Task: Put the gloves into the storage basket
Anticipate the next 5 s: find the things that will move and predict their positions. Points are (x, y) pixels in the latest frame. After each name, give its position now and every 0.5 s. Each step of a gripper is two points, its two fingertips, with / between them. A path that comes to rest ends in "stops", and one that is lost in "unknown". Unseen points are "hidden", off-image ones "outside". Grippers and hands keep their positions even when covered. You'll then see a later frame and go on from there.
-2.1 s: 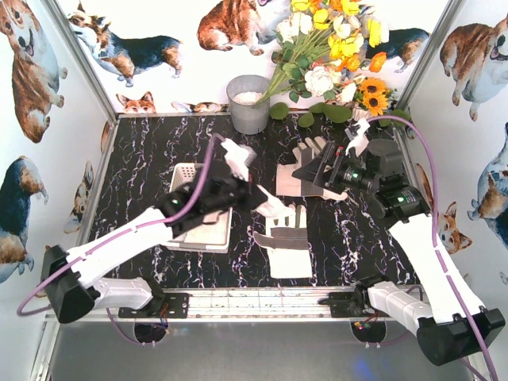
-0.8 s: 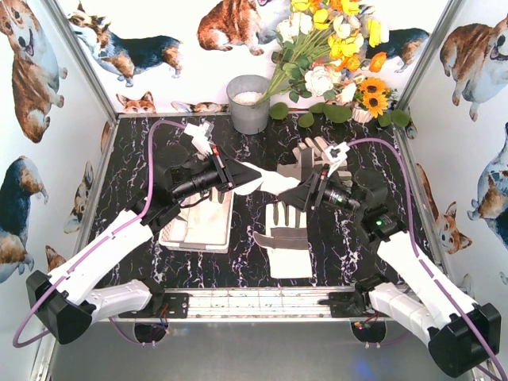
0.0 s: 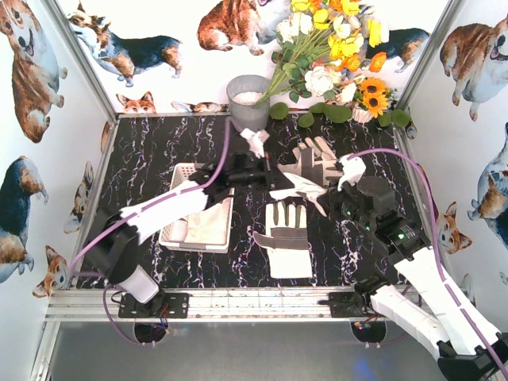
cream work glove with olive finger stripes: (298, 189) (299, 209) (288, 225) (286, 224) (285, 224) (284, 224) (284, 224) (284, 224) (289, 220) (296, 228) (292, 235)
robot's left gripper: (293, 185)/(293, 185) (299, 205)/(299, 205) (282, 225)/(282, 225) (271, 226)/(274, 226) (268, 228)/(271, 229) (265, 230)/(268, 231) (265, 230)/(267, 230) (265, 230)/(265, 230) (271, 226)/(271, 226) (278, 234)/(278, 234) (270, 241)/(270, 241)
robot's right gripper: (318, 197)/(318, 197) (312, 219)/(314, 218) (287, 238)/(303, 229) (295, 223)/(305, 225) (296, 227)/(304, 229) (296, 223)/(302, 224) (294, 222)/(299, 223) (296, 223)/(296, 223) (301, 213)/(301, 213) (307, 221)/(307, 221) (307, 226)/(307, 226)

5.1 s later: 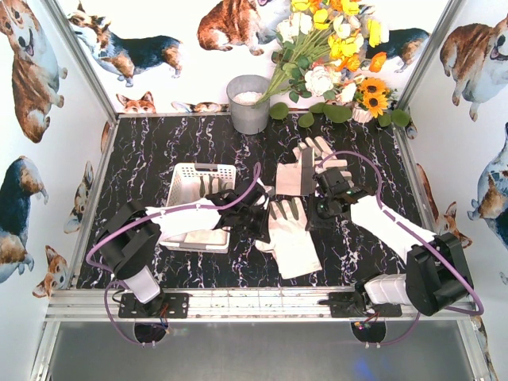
robot's left gripper: (270, 241)/(270, 241) (270, 244)/(270, 244) (267, 245)/(270, 246) (265, 235)/(276, 238) (279, 232)/(282, 232) (282, 243)/(284, 243) (281, 244)/(284, 244) (283, 234)/(284, 234) (284, 247)/(286, 247) (283, 252)/(285, 252) (284, 245)/(287, 245)
robot's right gripper: (307, 228)/(307, 228) (307, 229)/(307, 229) (308, 229)/(308, 229) (308, 230)/(308, 230) (307, 228)/(307, 228) (306, 228)/(306, 228) (303, 221)/(311, 222) (298, 249)/(301, 250) (292, 263)/(292, 263) (292, 263)/(295, 264) (301, 238)/(311, 241)

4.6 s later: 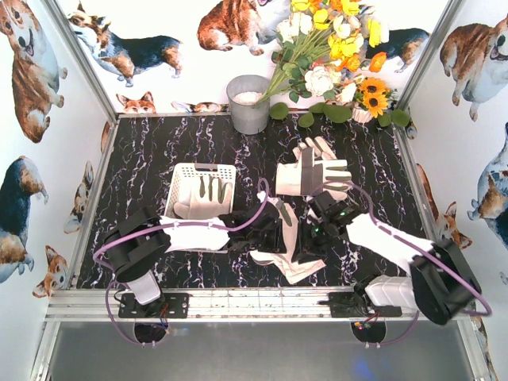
cream work glove with olive finger stripes: (287, 240) (289, 242) (289, 243) (287, 244) (286, 244) (287, 241) (286, 231) (281, 219) (279, 217) (275, 221) (271, 226)
cream work glove with grey band: (287, 244) (288, 244) (288, 245) (286, 246) (285, 247) (287, 244) (285, 233) (281, 221) (278, 219) (275, 223) (271, 228)
robot's left gripper: (283, 250)/(286, 251) (282, 248)/(284, 248) (277, 256)/(278, 256) (277, 258)/(278, 258) (275, 259)/(276, 259) (268, 242)/(283, 244) (248, 224)/(263, 220) (257, 212)/(267, 210) (270, 207)/(275, 207) (274, 208)/(274, 208) (272, 221)/(272, 221)
robot's right gripper: (292, 260)/(297, 261) (302, 238)/(312, 241) (303, 237)/(316, 242) (288, 242)/(298, 249) (281, 253)/(285, 255) (289, 248)/(290, 248) (288, 240)/(289, 240) (281, 228)/(281, 228) (277, 226)/(278, 226) (273, 225)/(281, 225) (270, 222)/(274, 218)

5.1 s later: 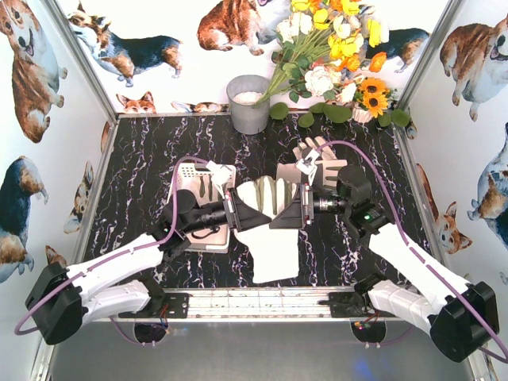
cream work glove with olive finger stripes: (270, 227) (259, 214) (232, 213) (205, 211) (199, 210) (201, 210) (205, 209) (208, 210) (211, 211) stops
cream work glove with grey band: (270, 229) (259, 216) (232, 214) (205, 212) (199, 212) (201, 211) (204, 210) (207, 212) (210, 212) stops
robot's left gripper: (271, 218)/(271, 218) (257, 204)/(257, 204) (231, 200)/(231, 200) (198, 200)/(198, 200) (194, 201)/(195, 201) (200, 200)/(200, 200) (205, 201)/(205, 201) (208, 202)/(208, 202) (203, 203)/(209, 203) (194, 187)/(200, 187) (208, 210)/(209, 210)
robot's right gripper: (269, 225)/(272, 220) (268, 226)/(269, 225) (246, 221)/(246, 221) (212, 220)/(213, 220) (208, 219)/(208, 220) (211, 218)/(212, 218) (214, 219)/(215, 219) (216, 220)/(217, 220) (220, 221)/(221, 221) (224, 221)/(225, 221) (224, 221)/(225, 221)

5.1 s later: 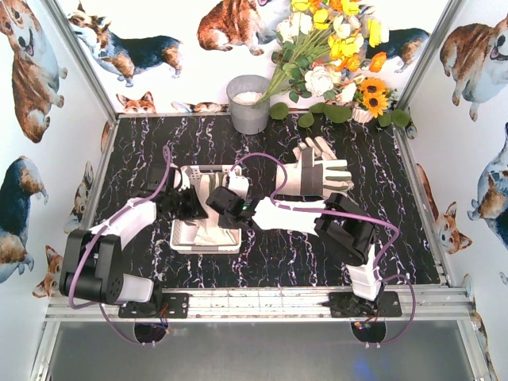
robot's left gripper: (208, 216)/(208, 216) (208, 219)/(208, 219) (207, 210)/(209, 209) (209, 225)/(210, 225) (203, 229)/(209, 227) (170, 175)/(192, 175) (140, 186)/(164, 183) (138, 187)/(164, 185) stops
robot's right gripper: (224, 221)/(225, 221) (221, 213)/(230, 214) (238, 204)/(253, 203) (271, 199)/(287, 200) (294, 191)/(312, 193) (320, 195)/(335, 205) (312, 198)/(319, 207) (312, 196)/(317, 203) (311, 186)/(315, 193) (313, 183)/(318, 191) (319, 184)/(324, 192)

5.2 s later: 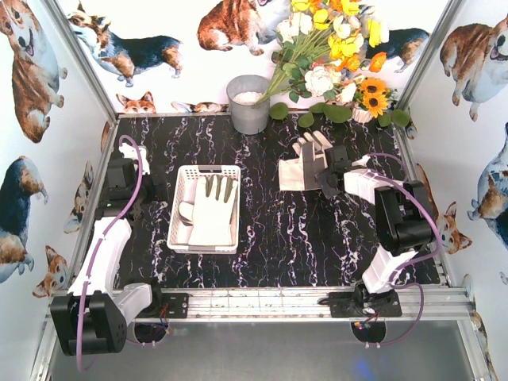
cream work glove with grey band: (314, 171) (313, 173) (310, 180) (293, 195) (278, 225) (279, 230) (283, 230) stops
robot's left gripper: (141, 189)/(166, 188) (142, 189)/(167, 188) (141, 187)/(166, 186) (150, 185)/(174, 186) (226, 198)/(247, 203) (268, 211)/(283, 213) (277, 220)/(288, 221) (275, 223)/(290, 226) (229, 167)/(251, 168) (139, 181)/(164, 174) (135, 187)/(161, 181)
robot's right gripper: (319, 181)/(323, 190) (321, 187)/(321, 187) (339, 177)/(339, 177) (302, 189)/(302, 189) (296, 225)/(296, 225) (299, 218)/(306, 220) (302, 217)/(305, 218) (300, 214)/(307, 217) (319, 191)/(333, 197) (332, 187)/(345, 193) (340, 168)/(354, 174)

